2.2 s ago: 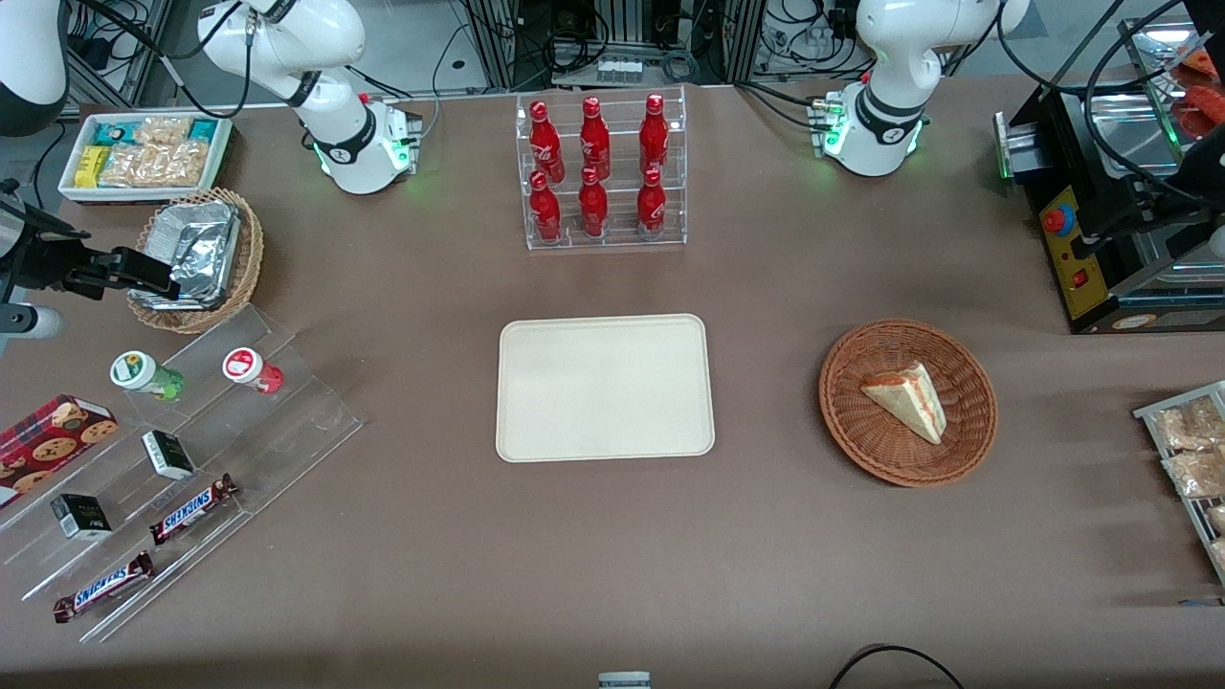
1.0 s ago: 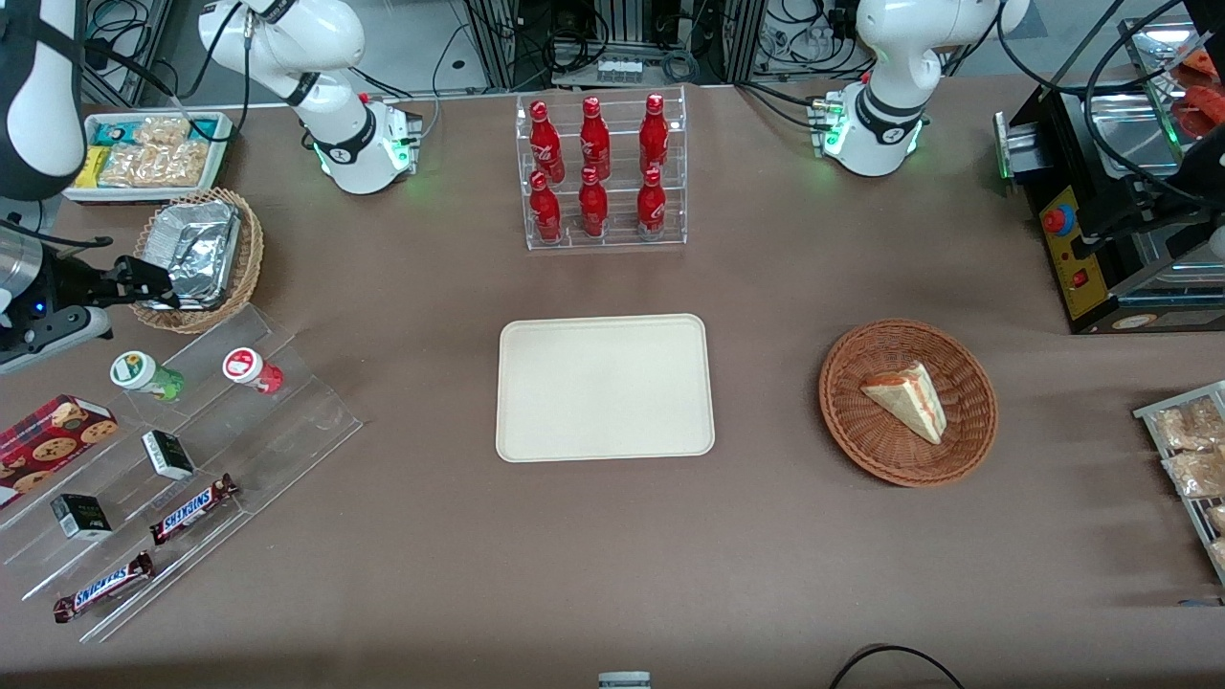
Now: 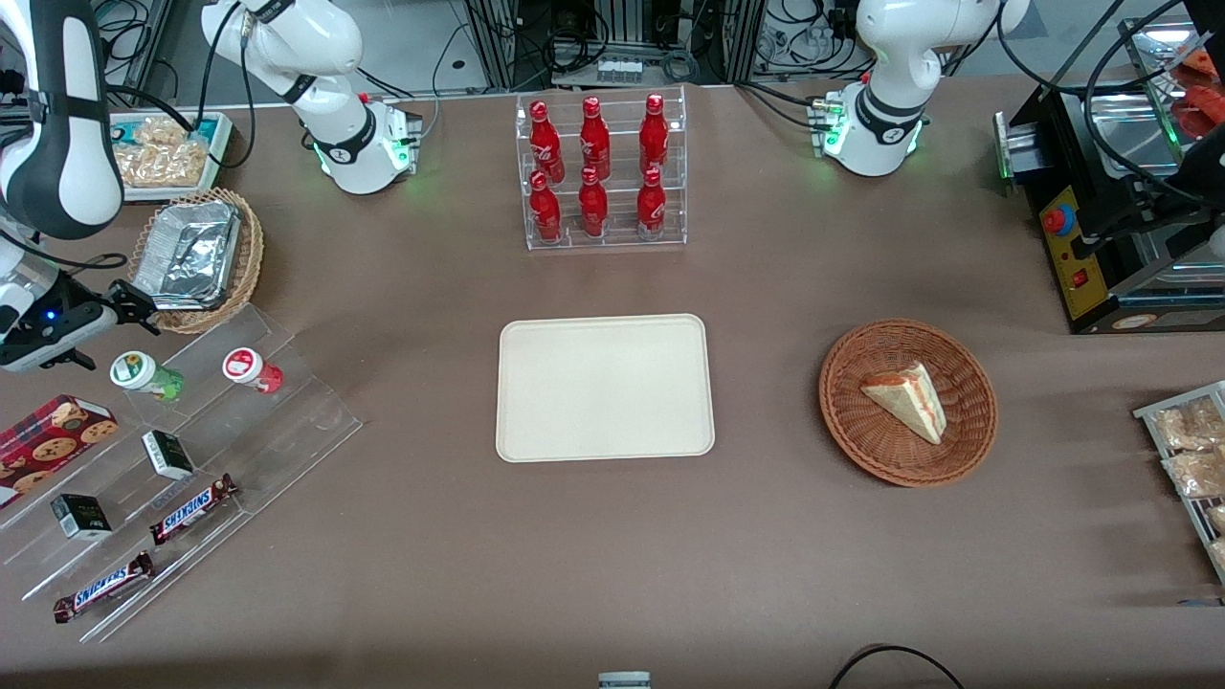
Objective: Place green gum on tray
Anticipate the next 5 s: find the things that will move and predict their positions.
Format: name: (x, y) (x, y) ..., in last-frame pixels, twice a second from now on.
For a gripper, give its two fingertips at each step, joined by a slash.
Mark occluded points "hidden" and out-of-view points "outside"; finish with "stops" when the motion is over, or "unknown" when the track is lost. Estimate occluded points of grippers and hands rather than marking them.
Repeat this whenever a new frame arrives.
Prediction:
green gum bottle with white lid: (145, 375) (145, 375) (145, 375) (145, 375) (145, 375) (141, 375) (138, 364) (208, 353) (332, 332) hidden hidden
gripper: (96, 364)/(154, 332) (107, 375)/(164, 344) (112, 377)/(168, 347) (114, 380)/(170, 351) (119, 382)/(165, 357) (119, 381)/(155, 361) (111, 372)/(146, 350) (179, 360)/(214, 338) (304, 332)/(342, 316) (440, 317)/(478, 310) (530, 333)/(565, 330)

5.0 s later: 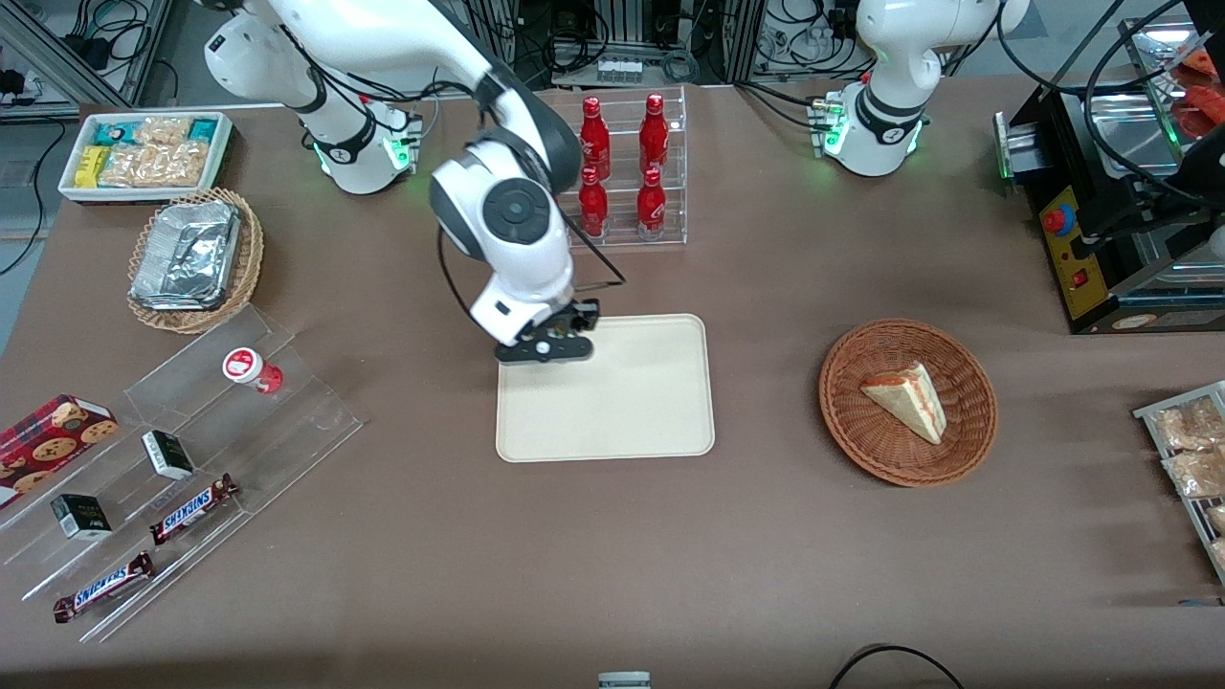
gripper: (537, 336)/(572, 333) (569, 362)/(601, 362) (588, 362)/(619, 360) (590, 361)/(621, 359) (581, 362)/(630, 359) (567, 350)/(619, 349) (523, 300)/(583, 300) (415, 279)/(482, 276) (288, 277)/(357, 272) (193, 294)/(260, 296) (148, 298)/(212, 305)

